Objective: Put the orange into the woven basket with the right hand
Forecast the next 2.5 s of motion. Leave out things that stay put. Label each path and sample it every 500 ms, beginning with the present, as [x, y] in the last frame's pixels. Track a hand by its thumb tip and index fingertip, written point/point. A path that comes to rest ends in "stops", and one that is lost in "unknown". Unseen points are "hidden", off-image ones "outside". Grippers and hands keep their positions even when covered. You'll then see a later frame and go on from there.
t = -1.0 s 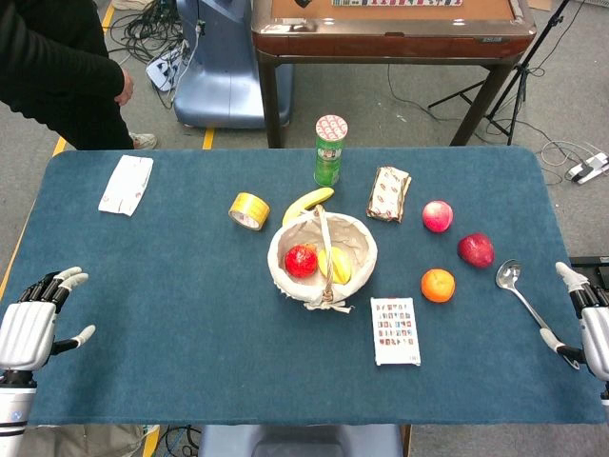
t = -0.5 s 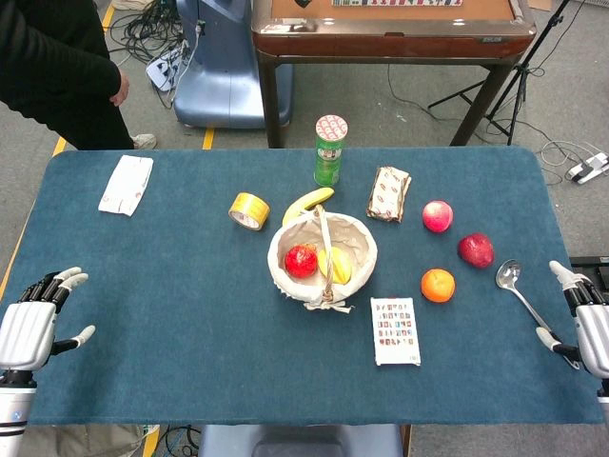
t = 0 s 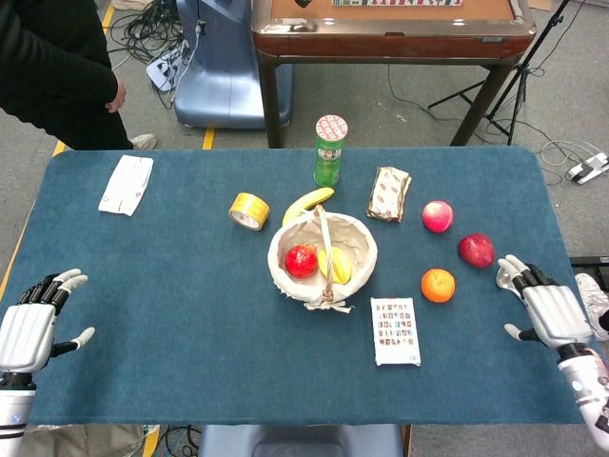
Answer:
orange: [438, 285] [438, 285] [426, 274] [401, 248] [363, 247] [344, 239]
right robot hand: [506, 326]/[500, 261] [462, 312]/[449, 254] [429, 295]/[416, 252] [401, 269]/[389, 228] [366, 268]/[358, 224] [383, 264]/[367, 213]
bystander's right hand: [124, 95]/[113, 110] outside outside [99, 98]/[79, 106] [111, 90]/[105, 101] [120, 117]/[110, 129]
bystander's left hand: outside [55, 92]/[45, 95] [50, 90]/[44, 93] [62, 88]/[67, 93] outside [88, 11]/[83, 21]

